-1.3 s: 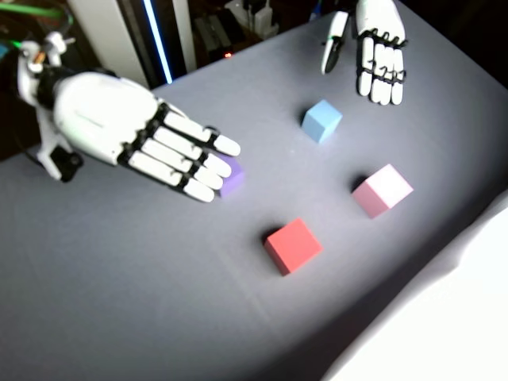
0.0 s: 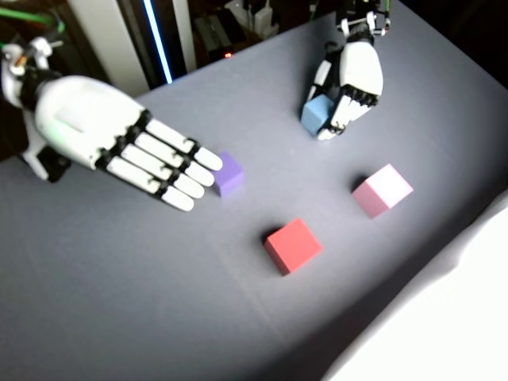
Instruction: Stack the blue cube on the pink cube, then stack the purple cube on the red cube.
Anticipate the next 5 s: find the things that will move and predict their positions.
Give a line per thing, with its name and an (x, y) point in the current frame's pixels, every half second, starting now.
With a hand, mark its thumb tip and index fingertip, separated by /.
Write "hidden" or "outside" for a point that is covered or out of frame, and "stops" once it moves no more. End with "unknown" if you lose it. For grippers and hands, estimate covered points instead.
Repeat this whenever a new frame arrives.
light blue cube: (319, 116) (350, 132) (381, 148) (398, 162) (395, 172) stops
purple cube: (225, 174) (225, 174) (225, 174) (225, 174) (225, 174) (225, 174) (228, 172) (235, 168) (242, 164) (275, 189) (304, 219)
left robot hand: (170, 144)/(219, 165) (170, 144)/(218, 165) (169, 145)/(218, 166) (169, 146)/(217, 167) (168, 147)/(216, 168) (175, 137)/(222, 154) (186, 134)/(231, 149) (203, 143)/(245, 158) (220, 152)/(259, 166) (255, 180)/(295, 198) (282, 207)/(324, 232)
right robot hand: (307, 105)/(321, 136) (335, 123)/(355, 154) (362, 141)/(389, 173) (378, 154)/(413, 189) (375, 160)/(422, 202) (363, 113)/(433, 138) (355, 83)/(434, 95) (354, 75)/(423, 85) (353, 68)/(411, 75) (352, 67)/(406, 73) (350, 69)/(404, 77)

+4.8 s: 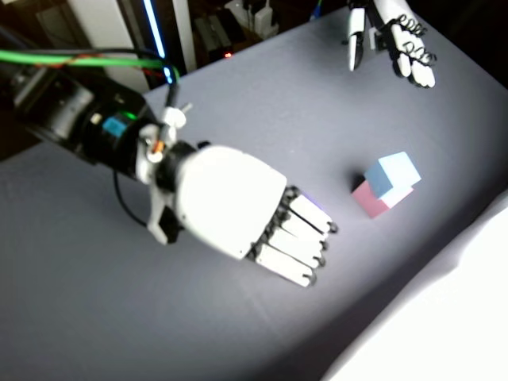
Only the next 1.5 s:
purple cube: (306, 217) (302, 223) (301, 225) (299, 227)
left robot hand: (283, 205)/(325, 228) (281, 211)/(321, 239) (279, 205)/(337, 232) (277, 200)/(353, 224)

